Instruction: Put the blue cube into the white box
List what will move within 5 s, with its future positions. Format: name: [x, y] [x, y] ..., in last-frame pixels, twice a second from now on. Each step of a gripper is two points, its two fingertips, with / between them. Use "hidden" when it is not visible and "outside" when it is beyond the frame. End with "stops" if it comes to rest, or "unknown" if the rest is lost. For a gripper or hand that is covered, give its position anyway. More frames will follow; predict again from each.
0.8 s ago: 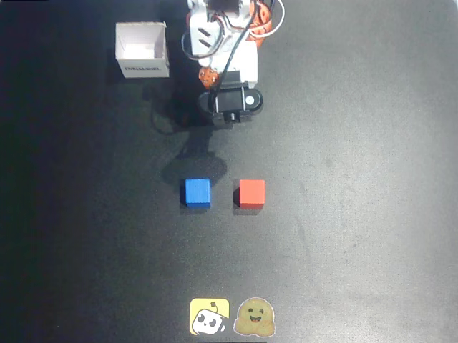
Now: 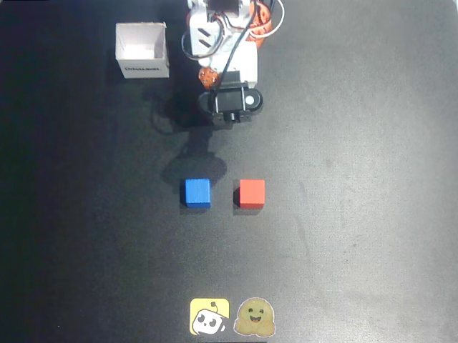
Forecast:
blue cube: [198, 193] [198, 193] [198, 193] [198, 193] [198, 193] hidden [198, 193] [193, 186] [172, 152] [152, 118] [136, 79]
gripper: [226, 121]/[226, 121] [226, 121]/[226, 121] [226, 121]/[226, 121] [225, 118]/[225, 118] [207, 159]/[207, 159] [193, 196]/[193, 196] [206, 202]/[209, 175] [207, 215]/[210, 189] [203, 214]/[205, 201] [148, 142]/[159, 131] [100, 74]/[115, 67]

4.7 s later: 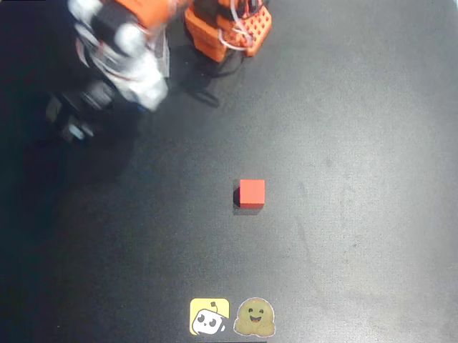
blue cube: [139, 97] [134, 67] [130, 38] [132, 24] [132, 34] [132, 40] [136, 45] stops
gripper: [130, 107]/[143, 99] [108, 67]/[122, 60] [111, 44]/[126, 39] [113, 34]/[127, 29] [113, 34]/[128, 28] [114, 40]/[127, 33] [108, 38]/[136, 22] [108, 119]/[108, 119] [214, 155]/[214, 155] [225, 126]/[225, 126] [225, 138]/[225, 138]

